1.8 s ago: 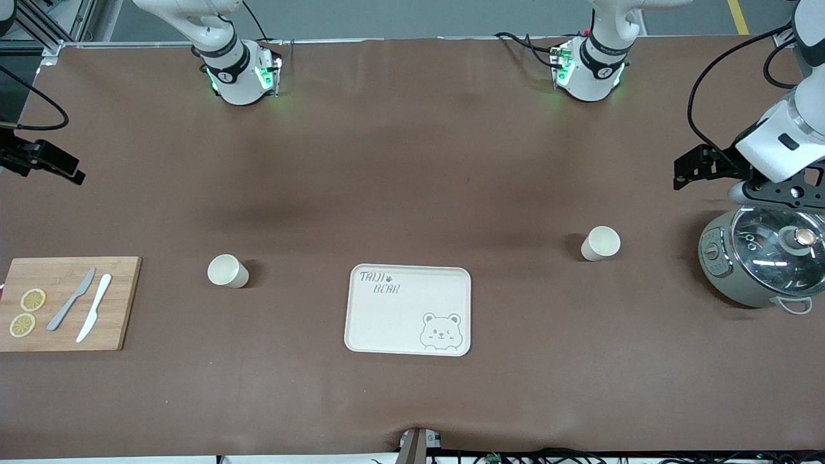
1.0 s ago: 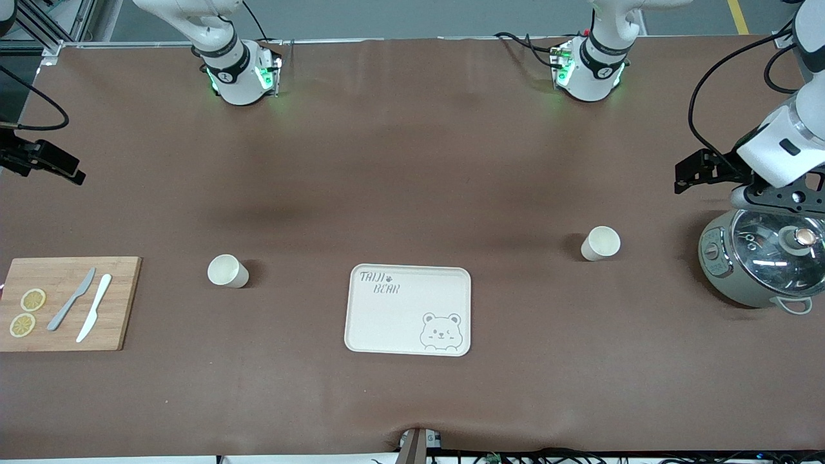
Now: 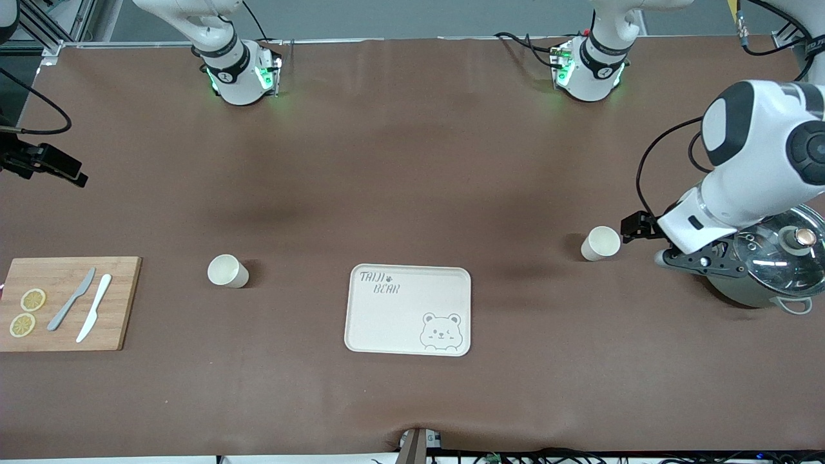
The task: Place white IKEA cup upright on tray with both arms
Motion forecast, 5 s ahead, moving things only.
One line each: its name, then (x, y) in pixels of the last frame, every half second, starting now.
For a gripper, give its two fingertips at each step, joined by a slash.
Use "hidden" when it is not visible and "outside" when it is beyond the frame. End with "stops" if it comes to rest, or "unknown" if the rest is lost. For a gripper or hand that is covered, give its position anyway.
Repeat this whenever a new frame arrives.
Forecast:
robot's left gripper: (625, 240)/(671, 249) (615, 247)/(657, 254) (612, 242)/(653, 248) (610, 238)/(648, 243) (610, 237)/(647, 243) (609, 240)/(645, 246) (605, 241)/(640, 248) (604, 241)/(639, 248) (610, 249)/(637, 254) (626, 254)/(631, 255) (630, 255)/(631, 256)

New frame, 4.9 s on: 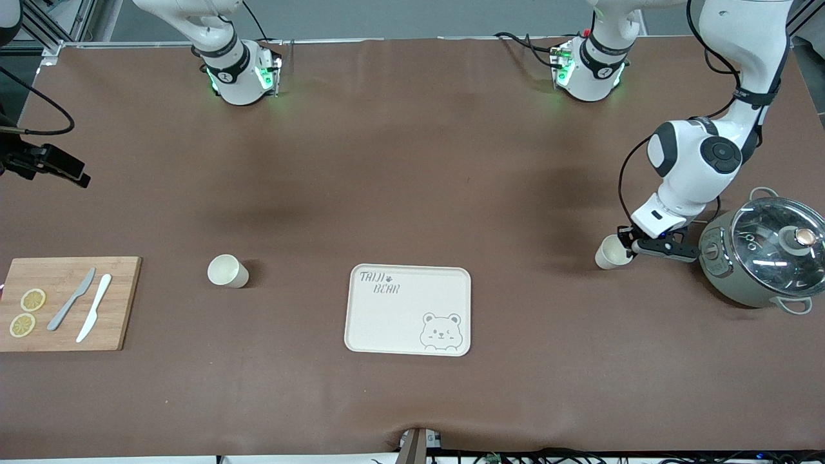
white cup: (614, 251) (599, 253) (584, 255) (559, 258) (527, 264) (495, 269) (475, 277) (458, 287) (449, 291) (442, 295) (438, 297)
robot's left gripper: (630, 255)/(631, 256) (621, 257)/(622, 258) (600, 259)/(601, 259) (578, 257)/(579, 258) (541, 259)/(542, 259) (507, 269)/(509, 269) (482, 282)/(483, 282) (470, 290)/(472, 290) (457, 295)/(458, 294) (451, 295)/(453, 295) (450, 297)/(451, 297)
robot's right gripper: (38, 176)/(86, 183) (38, 176)/(87, 183) (38, 176)/(87, 183) (40, 179)/(89, 186) (107, 227)/(151, 233) (127, 248)/(168, 253) (143, 272)/(182, 277) (160, 286)/(196, 290) (173, 277)/(208, 281) stops

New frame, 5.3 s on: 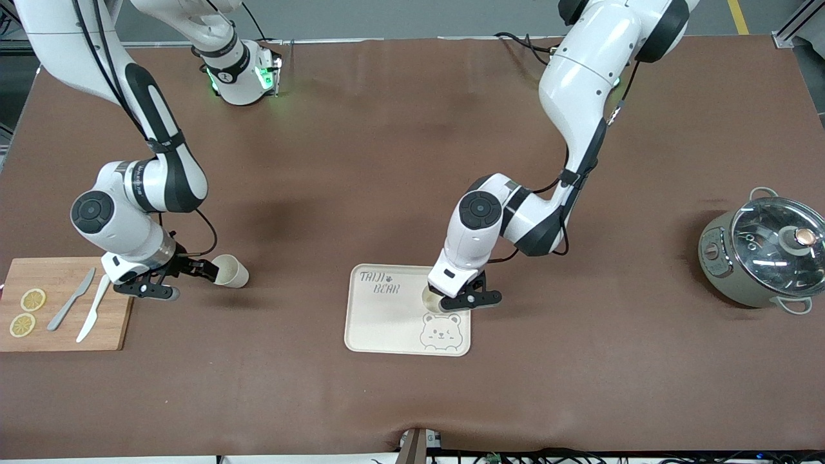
white cup: (228, 271) (228, 271) (228, 271) (225, 271) (219, 271) (216, 269) (217, 265) (247, 267) (303, 282) (342, 298) (356, 306)
robot's left gripper: (450, 298)/(451, 298) (450, 298)/(451, 298) (446, 301)/(455, 300) (443, 301)/(458, 300) (433, 301)/(465, 298) (430, 303)/(466, 300) (438, 301)/(475, 297) (473, 294)/(515, 290) (538, 289)/(585, 290) (615, 285)/(664, 290) (651, 268)/(699, 272)
robot's right gripper: (179, 274)/(213, 279) (187, 270)/(220, 274) (193, 271)/(226, 275) (204, 273)/(219, 275) (212, 275)/(213, 276) (211, 275)/(213, 275) (199, 264)/(201, 265) (233, 262)/(235, 263) (299, 278)/(300, 279) (341, 294)/(342, 295) (351, 305)/(352, 306)

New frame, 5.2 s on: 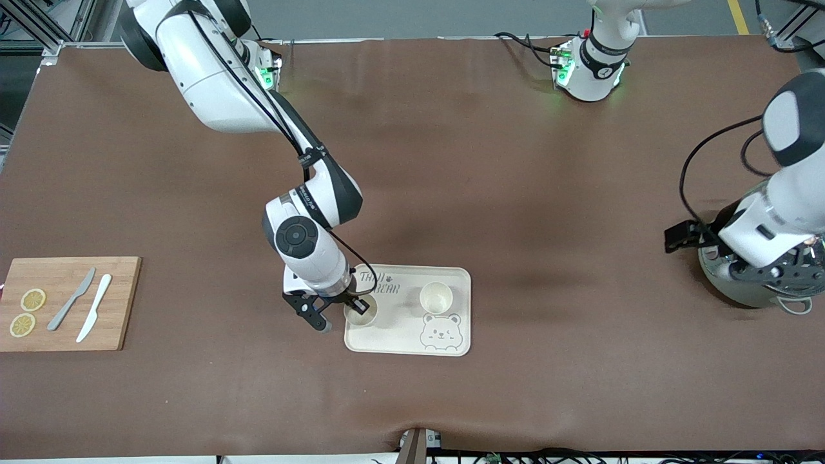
robot's left gripper: (670, 247)/(719, 250) (700, 213)/(753, 215) (719, 196)/(775, 198) (714, 180)/(769, 181) (717, 176)/(771, 178) (724, 180)/(778, 181) (729, 183)/(784, 184) stops
robot's right gripper: (356, 305)/(357, 306) (359, 305)/(361, 306) (361, 305)/(362, 306) (358, 304)/(364, 308) (347, 297)/(372, 317) (342, 294)/(369, 315) (318, 264)/(349, 288) (201, 201)/(243, 220) (102, 175)/(148, 183) (75, 189)/(120, 197) (75, 189)/(120, 197)

